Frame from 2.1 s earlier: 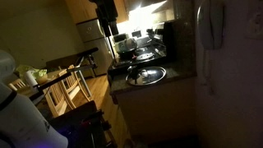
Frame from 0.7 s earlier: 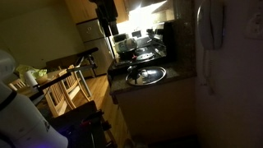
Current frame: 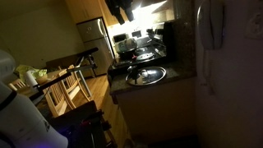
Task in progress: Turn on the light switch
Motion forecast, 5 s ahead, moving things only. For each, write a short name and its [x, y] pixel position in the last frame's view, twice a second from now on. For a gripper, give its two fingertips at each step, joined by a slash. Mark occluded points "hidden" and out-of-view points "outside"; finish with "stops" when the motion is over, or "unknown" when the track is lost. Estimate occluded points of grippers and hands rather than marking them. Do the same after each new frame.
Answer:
gripper: [133, 21]/[124, 25] [145, 6]/[135, 11] outside outside outside outside outside outside outside outside outside

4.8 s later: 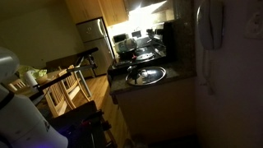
gripper: outside outside outside outside outside outside outside outside [248, 3]/[248, 3] [243, 12]/[243, 12] [245, 16]/[245, 16]

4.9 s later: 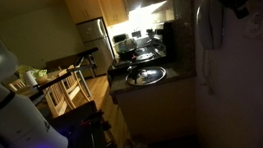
gripper: [244, 17]/[244, 17] [253, 11]/[253, 11] [255, 16]/[255, 16] [256, 21]/[256, 21] [257, 22]/[257, 22] outside outside [248, 25]/[248, 26] [208, 15]/[208, 15] [185, 18]/[185, 18] [172, 25]/[172, 25]

